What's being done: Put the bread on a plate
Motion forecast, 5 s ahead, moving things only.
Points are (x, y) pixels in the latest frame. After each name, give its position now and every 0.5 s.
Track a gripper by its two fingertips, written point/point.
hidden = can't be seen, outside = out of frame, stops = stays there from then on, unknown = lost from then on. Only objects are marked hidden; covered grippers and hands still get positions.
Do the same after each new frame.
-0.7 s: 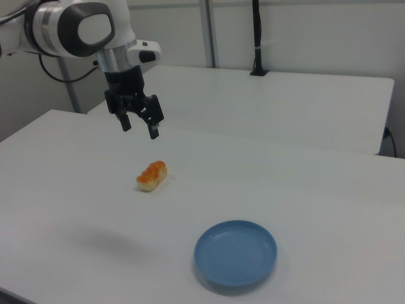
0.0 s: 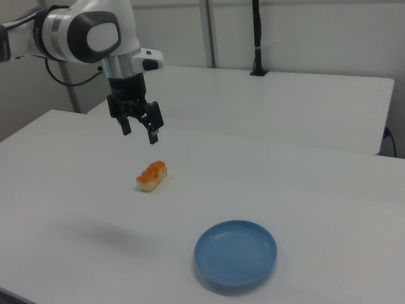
orange-topped bread loaf: (152, 176) (152, 176) (152, 176) (152, 176) (152, 176) (152, 176) (152, 176) (152, 176) (167, 185) (195, 201) (224, 218)
gripper: (153, 142)/(128, 134) (154, 142)/(129, 134) (155, 144)/(130, 137) (158, 146)/(134, 138) (163, 148)/(139, 141) (161, 159)/(140, 152) (158, 175)/(138, 168) (158, 182)/(142, 177) (158, 173)/(152, 171) (196, 179)/(188, 178) (228, 222)/(219, 220)

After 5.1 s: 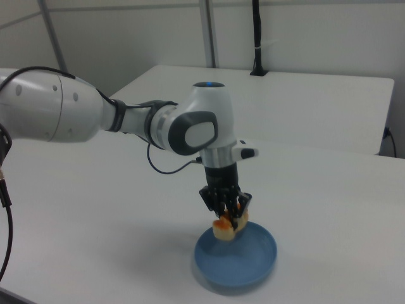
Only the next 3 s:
orange-topped bread loaf: (230, 222) (234, 235) stops
gripper: (234, 229)/(225, 227) (241, 245)/(226, 241) (253, 241)/(223, 233) (245, 217)/(215, 206) (182, 151)/(155, 141) (154, 132)/(131, 123) (148, 130)/(126, 122)

